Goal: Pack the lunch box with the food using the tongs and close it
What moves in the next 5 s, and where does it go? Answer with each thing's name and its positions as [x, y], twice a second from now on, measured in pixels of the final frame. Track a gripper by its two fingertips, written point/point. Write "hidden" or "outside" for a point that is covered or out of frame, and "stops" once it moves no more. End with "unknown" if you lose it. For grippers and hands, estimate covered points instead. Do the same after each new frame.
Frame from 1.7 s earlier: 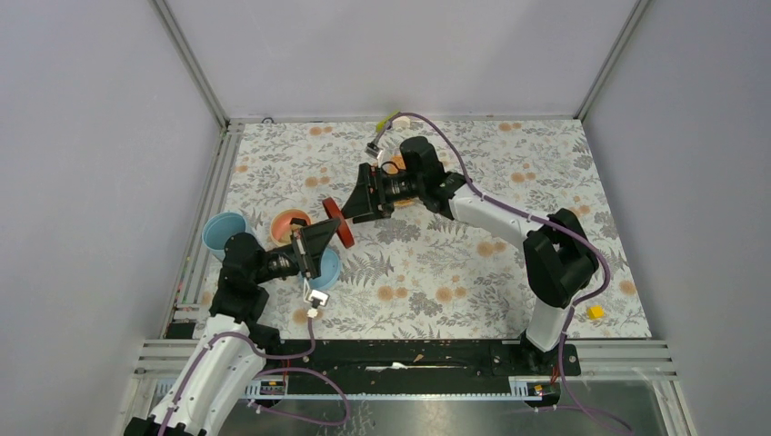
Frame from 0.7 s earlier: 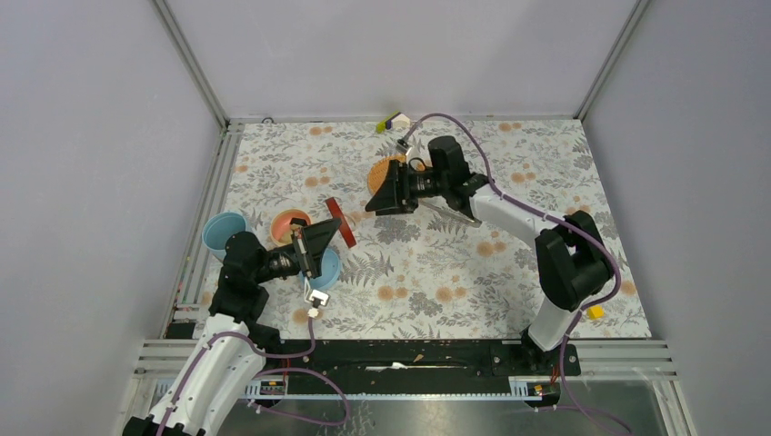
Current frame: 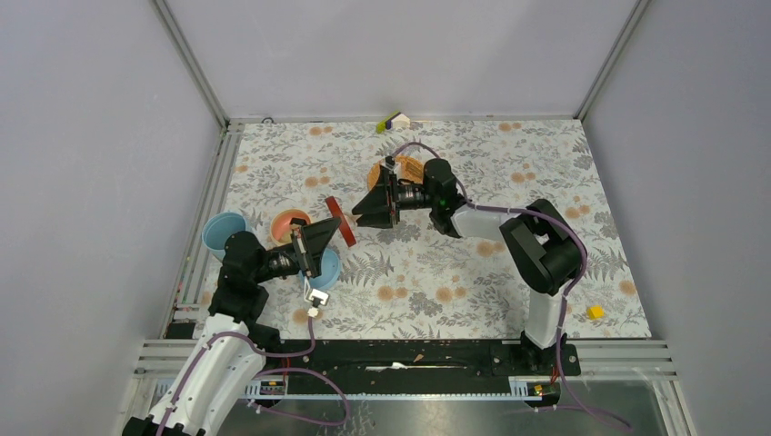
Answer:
red round lid: [340, 222] [340, 222] [338, 221] [345, 203] [363, 177] [373, 155] [345, 164] [309, 201] [292, 221] stops
robot's left gripper: [341, 220]/[341, 220] [342, 219]/[342, 219] [341, 218]/[341, 219] [337, 213]/[334, 216] [302, 167]/[309, 194] [277, 98]/[315, 119] [225, 145]/[256, 129] [222, 154]/[249, 134] [218, 158]/[242, 135] stops
robot's right gripper: [352, 212]/[354, 222] [347, 215]/[348, 223] [344, 219]/[344, 219] [351, 201]/[351, 201] [369, 170]/[369, 170] [383, 149]/[383, 149] [357, 153]/[357, 153] [310, 199]/[310, 199] [297, 216]/[297, 216] [286, 218]/[286, 218] [292, 217]/[292, 217]

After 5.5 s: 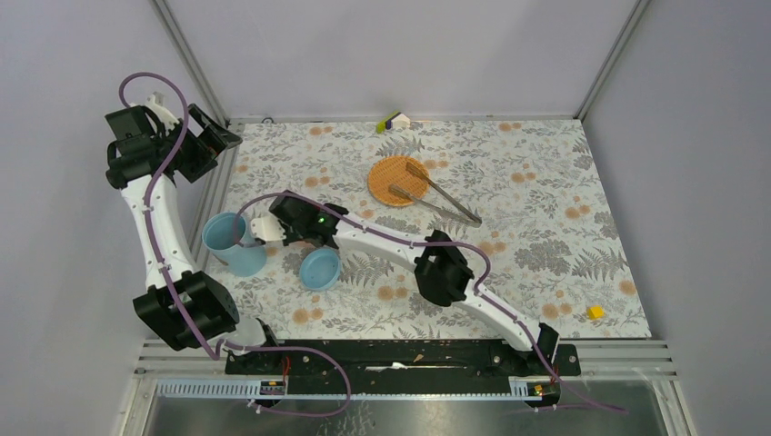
red round lid: [301, 228] [337, 233] [379, 240] [409, 248] [431, 253] [437, 255] stops
pink bowl with food: [302, 230] [338, 236] [379, 243] [409, 251] [431, 256] [437, 259] stops
robot's left gripper: [217, 161]/[239, 138] [221, 162]/[243, 140] [237, 156]/[262, 139] [252, 148]/[281, 134] [256, 147]/[286, 134] [256, 146]/[285, 134] [257, 146]/[286, 134] [263, 149]/[295, 143] [245, 153]/[278, 143] stops
robot's right gripper: [304, 219]/[304, 219] [343, 227]/[343, 227] [382, 237]/[382, 237] [424, 247]/[424, 247] [433, 250]/[433, 250] [439, 260]/[441, 254] [437, 277]/[444, 259] [410, 254]/[420, 236] [349, 248]/[363, 236] [331, 257]/[342, 246] [340, 258]/[343, 255]

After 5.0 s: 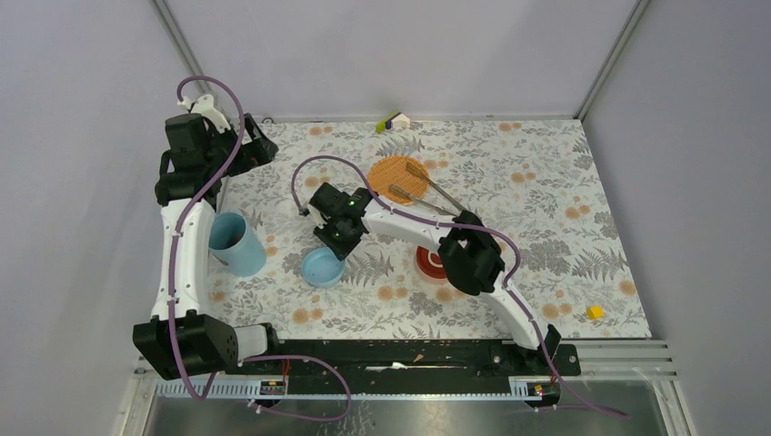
blue lid with brown strap: [322, 266] [338, 254] [348, 162] [359, 141] [361, 137] [355, 135] [348, 132] [331, 135] [265, 166] [228, 198] [222, 217]
robot's left gripper: [244, 158]/[276, 146] [256, 155]/[286, 146] [284, 137]/[305, 138] [315, 132]/[321, 149] [337, 135]/[343, 151] [345, 139]/[351, 150] [350, 146]/[350, 146] [328, 134]/[329, 135] [242, 162]/[244, 163] [224, 200]/[225, 201] [222, 219]/[223, 219]
robot's right gripper: [340, 258]/[343, 255] [353, 244]/[353, 244] [358, 163]/[358, 163] [364, 150]/[364, 150] [364, 151]/[364, 151] [356, 158]/[356, 158] [355, 159]/[355, 159] [369, 148]/[368, 169] [379, 163]/[386, 178] [382, 177]/[392, 185] [383, 179]/[393, 187]

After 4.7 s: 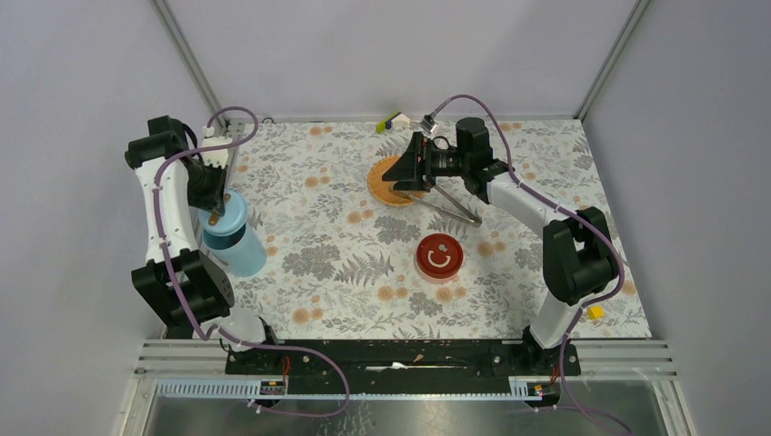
blue lid with brown strap: [223, 213] [222, 221] [222, 227] [225, 229] [242, 228] [284, 226] [334, 228] [374, 234] [377, 234] stops
tall blue container: [235, 245] [235, 245] [235, 245] [237, 245] [252, 245] [291, 244] [338, 246] [377, 252] [379, 252] stops
robot's left gripper: [222, 212]/[223, 212] [223, 222]/[224, 223] [221, 225]/[221, 226] [224, 229]/[225, 230] [238, 228]/[239, 228] [282, 226]/[283, 226] [344, 226]/[345, 227] [377, 236]/[378, 238] [385, 239]/[387, 242] [384, 235]/[390, 244] [381, 219]/[390, 233]
robot's right gripper: [382, 178]/[393, 186] [383, 179]/[393, 187] [383, 179]/[392, 187] [382, 178]/[392, 187] [382, 178]/[392, 187] [390, 172]/[399, 181] [431, 147]/[441, 159] [455, 140]/[466, 155] stops

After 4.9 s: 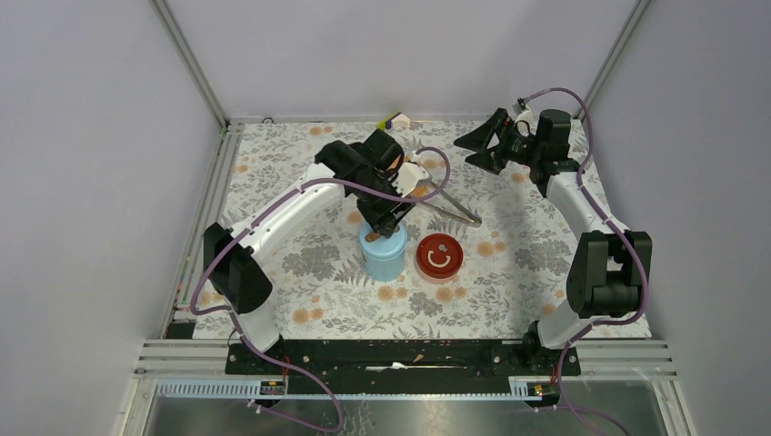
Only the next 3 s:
robot's left gripper: [380, 222]/[390, 236] [380, 218]/[391, 235] [381, 221]/[391, 238] [378, 210]/[395, 239] [350, 149]/[377, 169] [267, 147]/[298, 146] [248, 180]/[277, 174]
robot's right gripper: [455, 142]/[465, 157] [455, 142]/[465, 157] [455, 142]/[465, 158] [455, 145]/[466, 159] [457, 149]/[473, 157] [470, 160]/[494, 156] [508, 172]/[535, 171]

